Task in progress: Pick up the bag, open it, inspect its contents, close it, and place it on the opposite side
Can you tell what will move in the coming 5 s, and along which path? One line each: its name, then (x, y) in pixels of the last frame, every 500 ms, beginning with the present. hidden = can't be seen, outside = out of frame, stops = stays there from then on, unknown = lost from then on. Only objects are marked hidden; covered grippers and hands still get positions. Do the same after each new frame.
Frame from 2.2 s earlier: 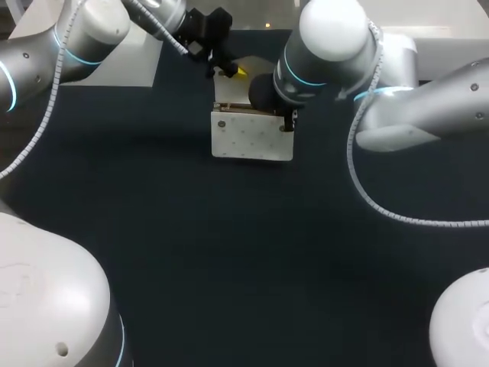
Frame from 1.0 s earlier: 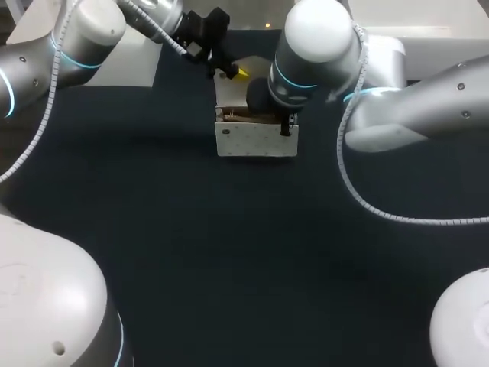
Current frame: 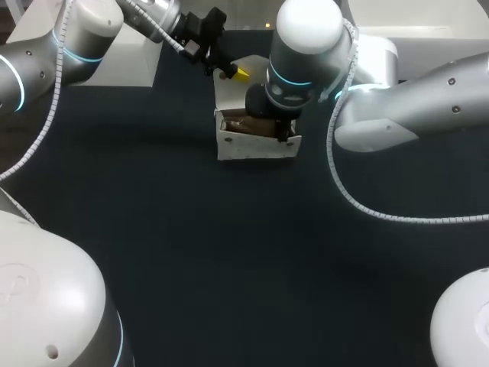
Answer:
white handbag: (256, 112) (256, 113) (256, 113) (256, 115) (254, 121) (254, 118) (254, 117) (254, 116) (254, 115) (253, 118) (253, 124)
robot's left gripper: (242, 72) (243, 74) (242, 74) (243, 74) (245, 80) (240, 80) (242, 82) (242, 84) (242, 83) (245, 90) (242, 96)
robot's right gripper: (279, 121) (278, 121) (278, 120) (279, 114) (284, 101) (284, 105) (282, 120) (276, 141) (276, 140) (274, 152) (273, 148)

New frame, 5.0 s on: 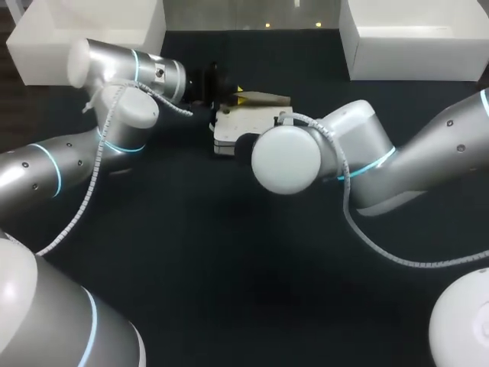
white handbag: (253, 124) (251, 127) (251, 127) (251, 127) (250, 127) (249, 128) (248, 131) stops
robot's left gripper: (242, 96) (241, 99) (241, 99) (241, 99) (241, 99) (241, 99) (239, 103) (239, 108) (236, 99) (238, 98) (236, 112)
robot's right gripper: (273, 148) (273, 146) (276, 143) (276, 141) stops

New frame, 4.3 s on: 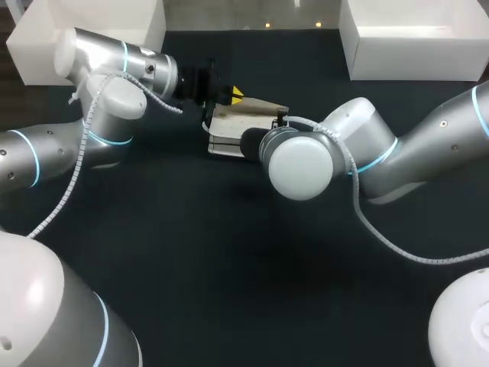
robot's left gripper: (237, 96) (238, 108) (234, 119) (233, 117) (237, 114) (234, 116) (235, 118) (236, 122) (237, 120) (234, 115) (229, 111)

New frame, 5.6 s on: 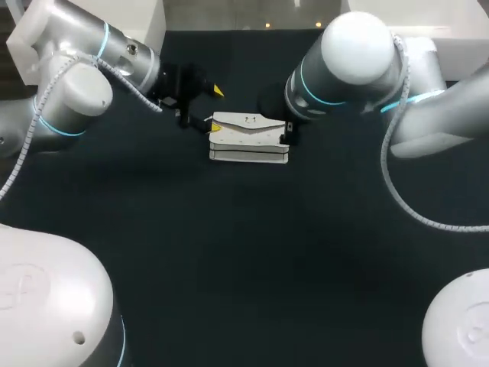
robot's left gripper: (217, 110) (214, 110) (215, 108) (218, 106) (212, 105) (207, 105) (210, 106) (209, 114) (213, 114) (214, 115) (217, 115)
robot's right gripper: (286, 117) (285, 107) (283, 105) (287, 98) (290, 95) (301, 97) (305, 100) (301, 111) (298, 119) (290, 126) (286, 126)

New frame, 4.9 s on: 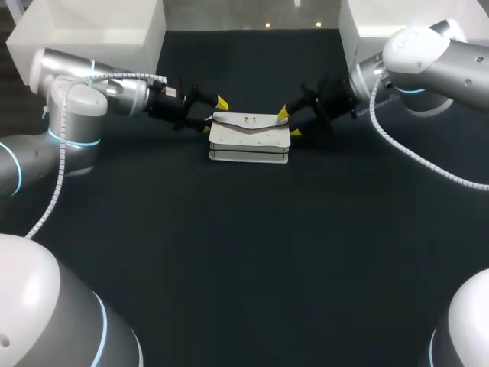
white handbag: (250, 138) (250, 138) (250, 138) (250, 138) (250, 138) (250, 138) (248, 138) (248, 139) (251, 139) (276, 137) (287, 137)
robot's left gripper: (217, 116) (217, 119) (216, 120) (216, 122) (215, 120) (208, 118) (196, 120) (192, 121) (187, 122) (170, 115) (164, 108)
robot's right gripper: (287, 126) (283, 129) (283, 131) (283, 130) (284, 128) (291, 129) (287, 136) (287, 137) (289, 137) (317, 132) (325, 131)

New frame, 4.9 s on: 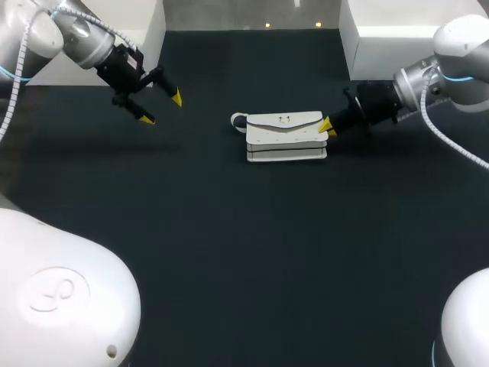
white handbag: (287, 137) (287, 137) (325, 129) (369, 124) (393, 117) (400, 112) (409, 106) (426, 96) stops
robot's left gripper: (163, 109) (162, 110) (144, 106) (130, 98) (118, 101) (111, 103) (107, 101) (104, 102) stops
robot's right gripper: (325, 131) (325, 131) (362, 122) (407, 118) (432, 110) (442, 105) (448, 100) (466, 92) (468, 92) stops

